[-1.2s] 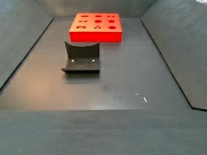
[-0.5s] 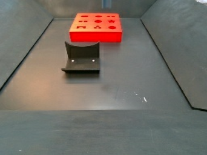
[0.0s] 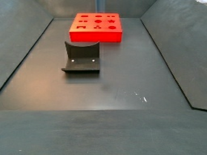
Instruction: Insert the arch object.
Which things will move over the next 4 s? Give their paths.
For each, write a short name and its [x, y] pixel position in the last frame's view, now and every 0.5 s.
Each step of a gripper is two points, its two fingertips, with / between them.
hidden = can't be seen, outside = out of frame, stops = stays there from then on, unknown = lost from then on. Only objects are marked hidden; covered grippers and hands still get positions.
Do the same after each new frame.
blue arch peg: [100, 3] [92, 3] [86, 4] [80, 5] [77, 7] [79, 11] [79, 13] [80, 16] [82, 23]
robot gripper: outside outside outside outside [71, 3]/[82, 3] [72, 7]/[84, 8] [73, 10]/[84, 10] [74, 13]/[85, 13] [76, 20]/[87, 20]

